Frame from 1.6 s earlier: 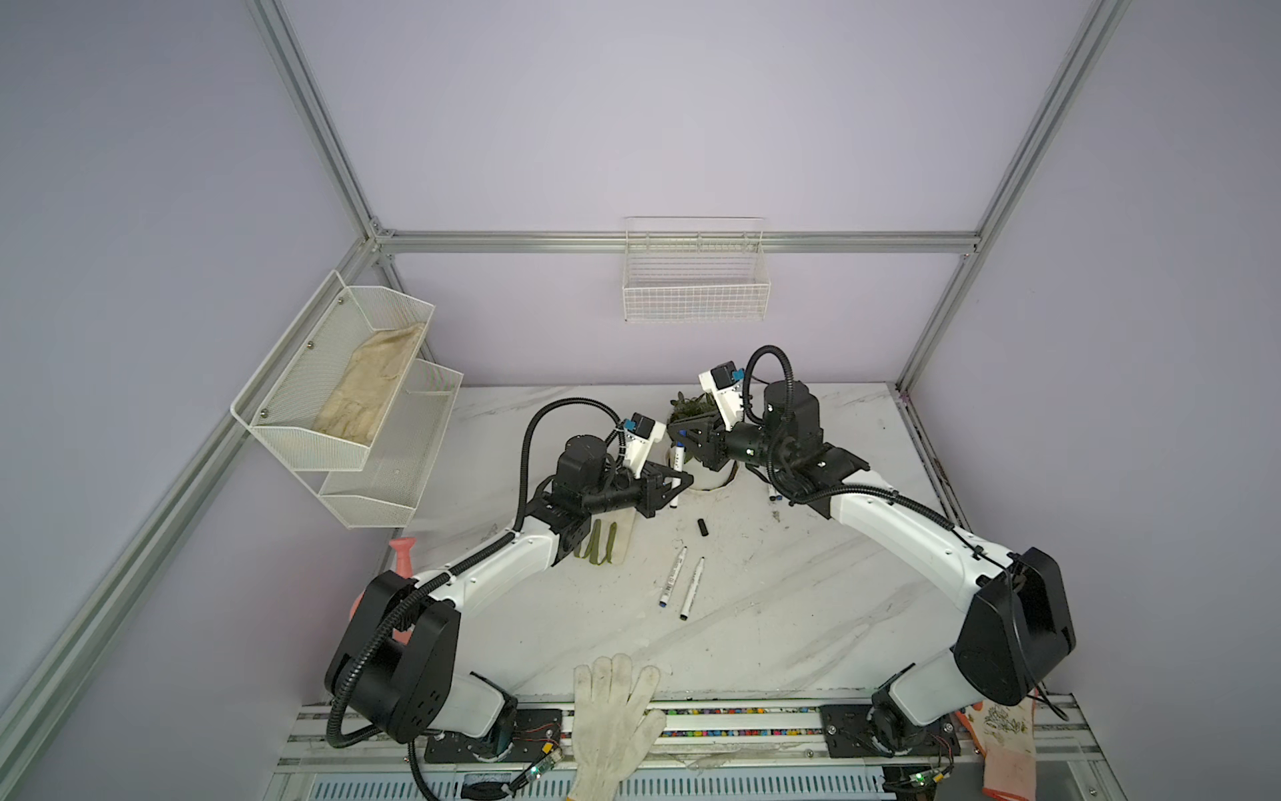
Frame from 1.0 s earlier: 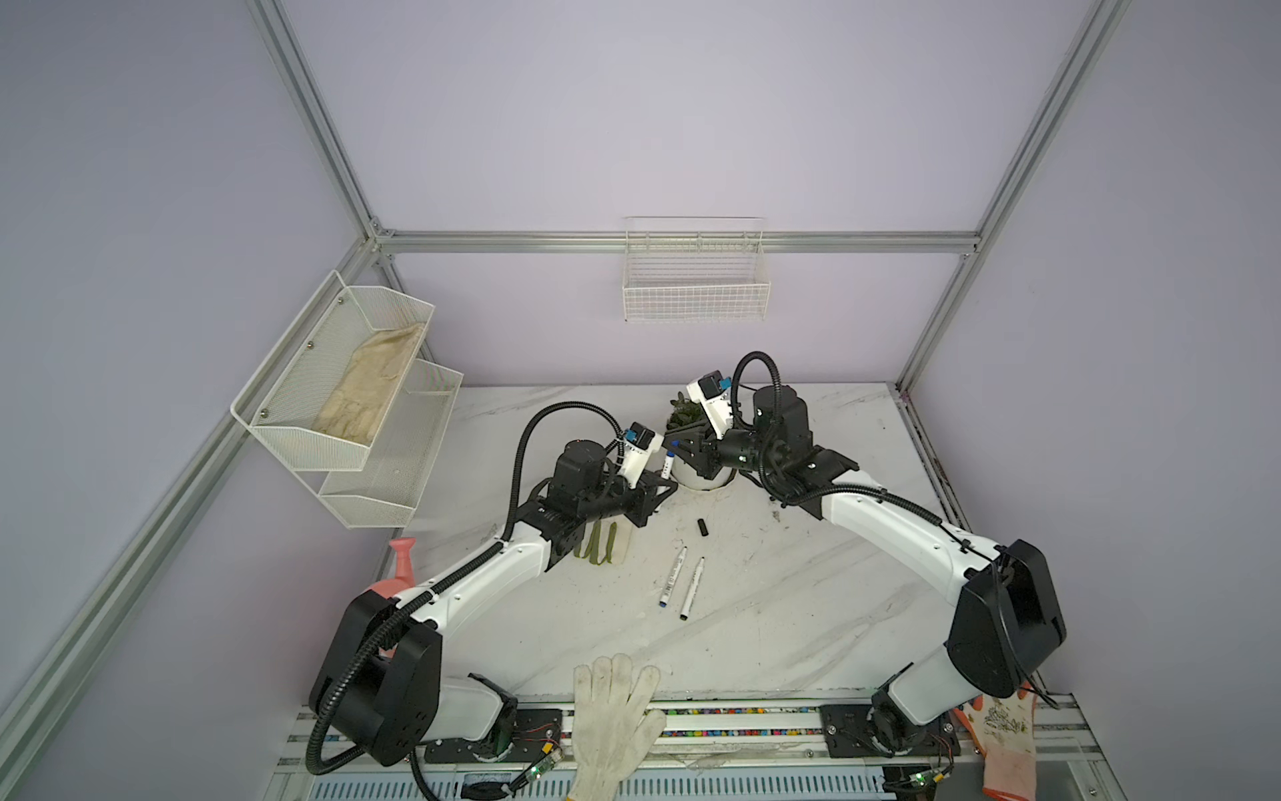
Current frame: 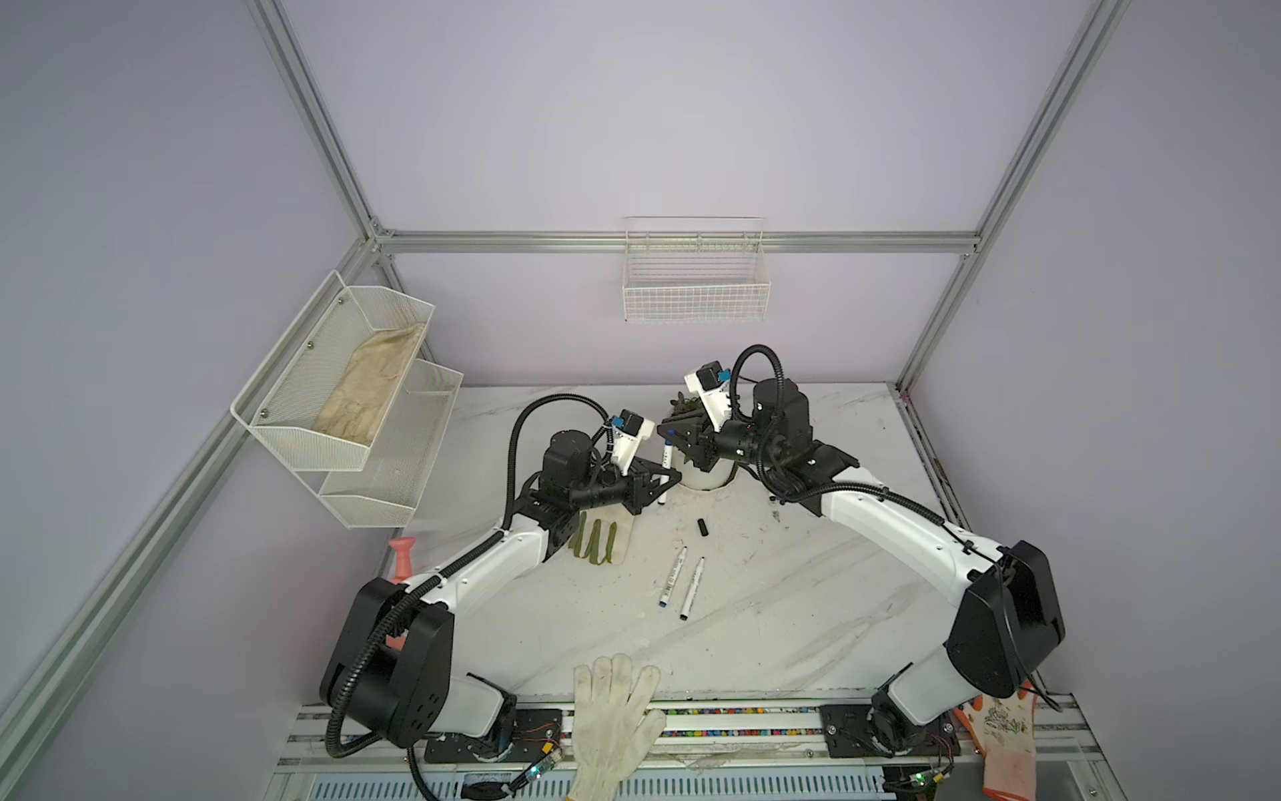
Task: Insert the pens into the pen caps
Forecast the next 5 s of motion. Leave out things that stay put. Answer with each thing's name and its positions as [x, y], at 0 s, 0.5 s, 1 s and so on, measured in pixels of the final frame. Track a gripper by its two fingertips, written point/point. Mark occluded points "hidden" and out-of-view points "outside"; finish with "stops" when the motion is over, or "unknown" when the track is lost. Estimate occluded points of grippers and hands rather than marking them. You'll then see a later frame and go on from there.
white marker pen: [665, 473] [667, 470] [669, 467] [667, 465] [666, 465] [667, 465] [665, 465] [665, 465] [666, 461] [678, 453] [743, 435]
blue pen cap: [667, 437] [663, 431] [660, 425] [659, 422] [657, 421] [659, 423] [654, 423] [654, 423] [659, 419] [675, 411] [749, 398]
robot's right gripper: [659, 439]/[662, 435] [663, 442]/[667, 439] [664, 456]/[674, 449] [660, 451]/[666, 447] [660, 449]/[663, 448] [659, 447]/[663, 445] [655, 448]/[660, 446] [653, 447]/[656, 446] [652, 447]/[655, 445] [669, 435]/[673, 434] [753, 398]/[758, 398]

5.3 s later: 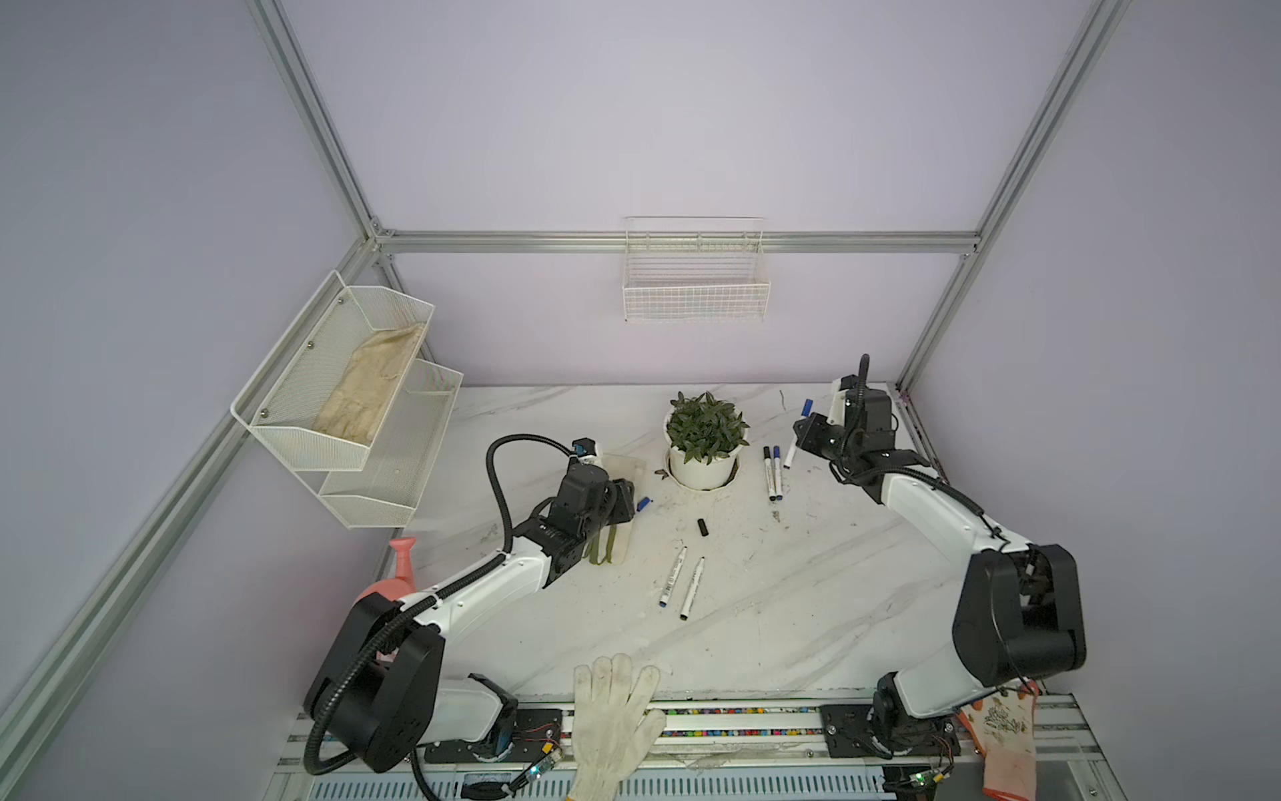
white marker pen: [795, 441] [797, 479] [789, 477] [787, 477] [788, 477] [789, 477] [789, 477] hidden hidden hidden hidden
blue pen cap: [807, 409] hidden hidden hidden [789, 453] [789, 453] [789, 453] hidden hidden hidden hidden
white marker pen: [673, 577] [673, 577] [673, 577] [673, 577] [673, 577] hidden hidden [670, 493] [667, 487] stops
robot's left gripper: [612, 491]/[634, 487] [600, 513]/[622, 509] [607, 520]/[630, 517] [617, 524]/[638, 523] [652, 543]/[673, 552] [659, 579]/[676, 594] [665, 578]/[668, 580] [669, 504]/[673, 506] [673, 494]/[676, 496] [658, 485]/[677, 491] [675, 494]/[678, 495]
robot's right gripper: [795, 424]/[801, 427] [798, 462]/[804, 464] [787, 459]/[793, 461] [780, 456]/[790, 460] [805, 434]/[817, 440] [805, 440]/[817, 446] [804, 439]/[816, 445] [687, 472]/[700, 469] [664, 464]/[667, 463] stops

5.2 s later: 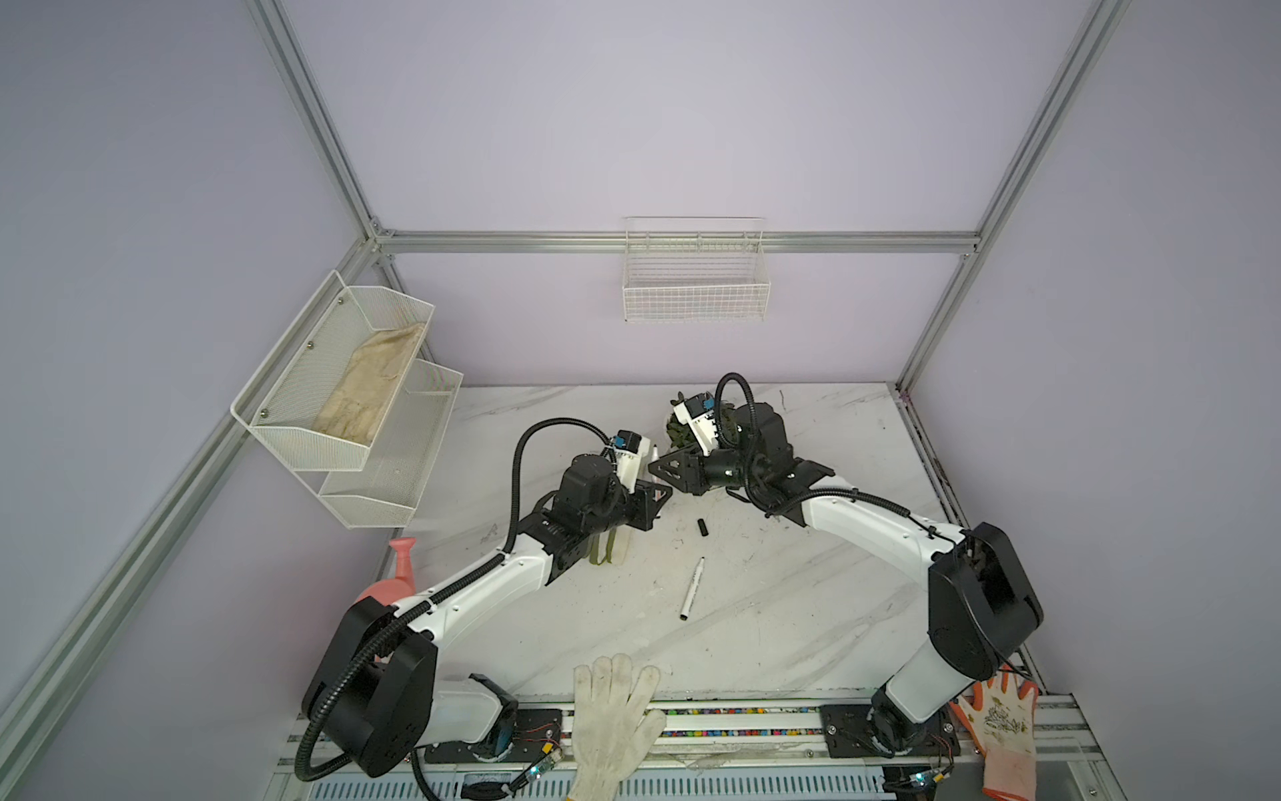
white marker pen: [657, 481] [566, 487] [560, 487] [558, 487] [562, 488] [567, 492] [589, 499] [643, 507] [665, 506] stops
robot's left gripper: [665, 489]/[669, 490] [579, 488]/[584, 487] [572, 490]/[577, 489] [571, 491]/[576, 490] [574, 492]/[579, 491] [577, 494]/[582, 493] [594, 503]/[599, 502] [664, 526]/[668, 528] [675, 516]/[679, 519] stops
robot's right gripper: [650, 467]/[658, 462] [630, 504]/[646, 499] [631, 490]/[649, 488] [642, 497]/[662, 494] [651, 502]/[669, 499] [660, 509]/[671, 507] [656, 505]/[662, 503] [667, 428]/[672, 427] [670, 447]/[674, 446] stops

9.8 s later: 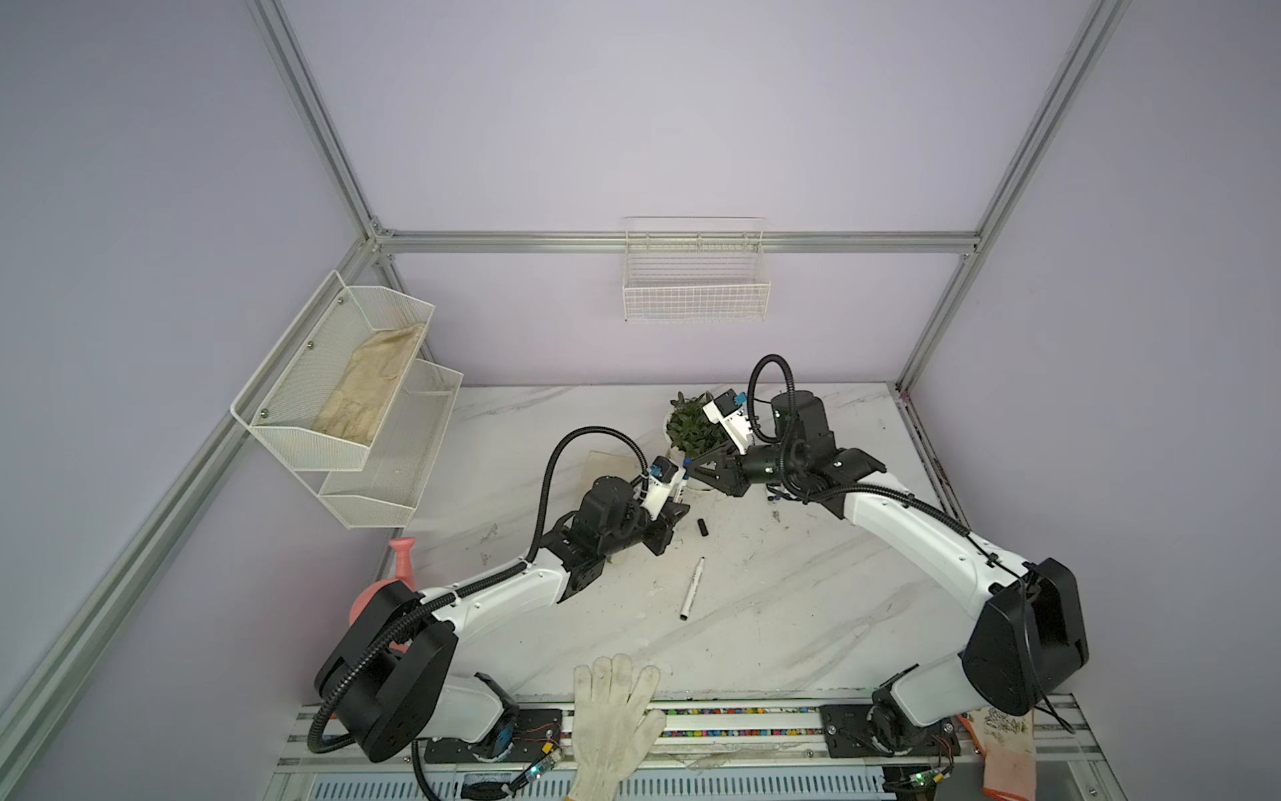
robot's right gripper: [684, 471]/[688, 467] [690, 462]/[700, 453] [690, 453]/[700, 445] [687, 449]/[695, 442] [688, 448]/[691, 445] [689, 454]/[692, 451] [690, 462]/[693, 459] [688, 454]/[698, 447] [690, 427]/[701, 419] [684, 444]/[688, 441] [681, 451]/[684, 448]

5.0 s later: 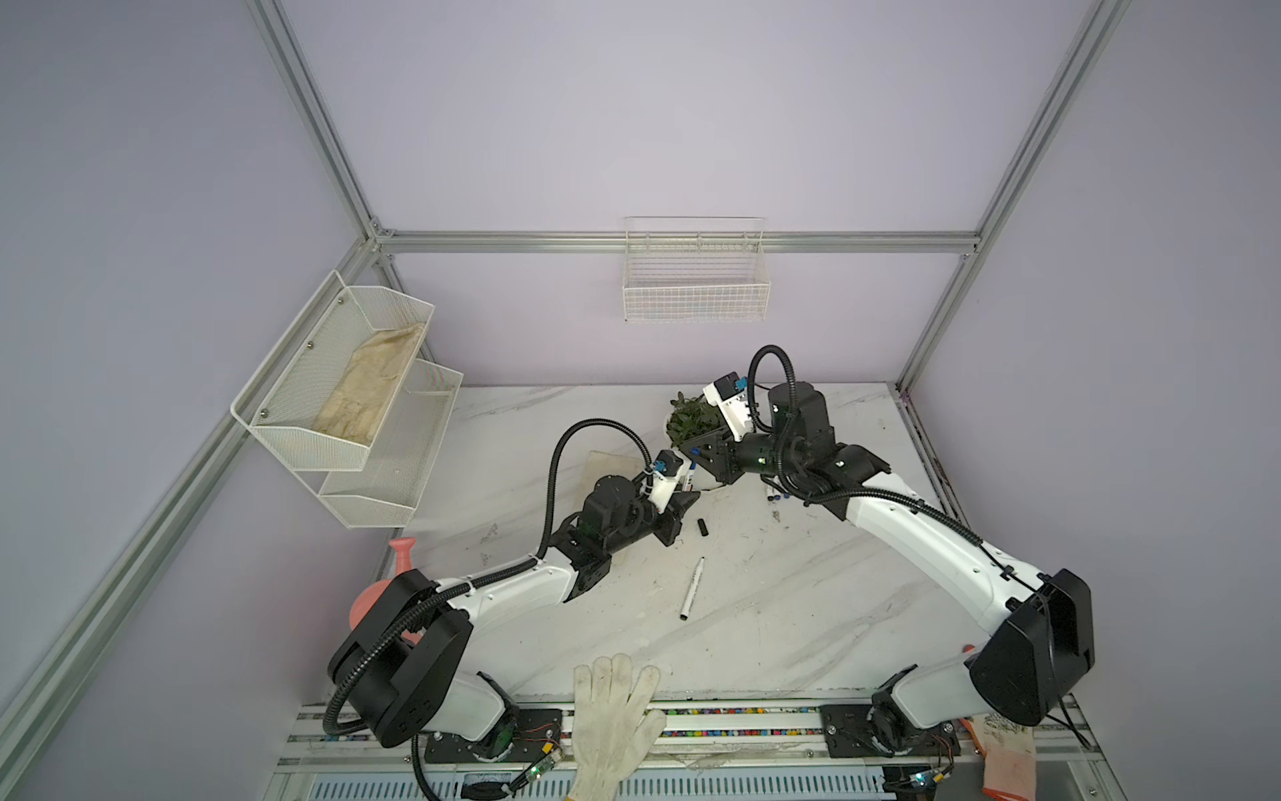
white marker pen: [685, 493] [685, 493] [686, 491] [688, 488] [686, 486] [682, 480] [678, 472] [676, 467] [675, 468] [674, 459] [670, 455]
blue pen cap: [693, 455] [693, 455] [691, 453] [690, 452] [689, 451] [689, 446] [685, 438] [681, 433] [678, 432] [685, 424] [681, 422]
robot's left gripper: [695, 490]/[699, 493] [694, 491]/[698, 494] [695, 493]/[699, 496] [701, 484]/[704, 486] [695, 486]/[698, 488] [688, 480]/[691, 482] [689, 465]/[693, 467] [681, 457]/[685, 460] [679, 463]/[683, 466] [679, 453]/[683, 455] [671, 446]/[675, 449]
robot's right gripper: [681, 451]/[684, 448] [682, 452]/[687, 450] [679, 456]/[683, 453] [675, 442]/[679, 438] [679, 445]/[682, 442] [679, 445]/[683, 442] [677, 437]/[681, 434] [674, 432]/[679, 428] [674, 437]/[678, 433] [675, 427]/[680, 423] [672, 426]/[677, 422]

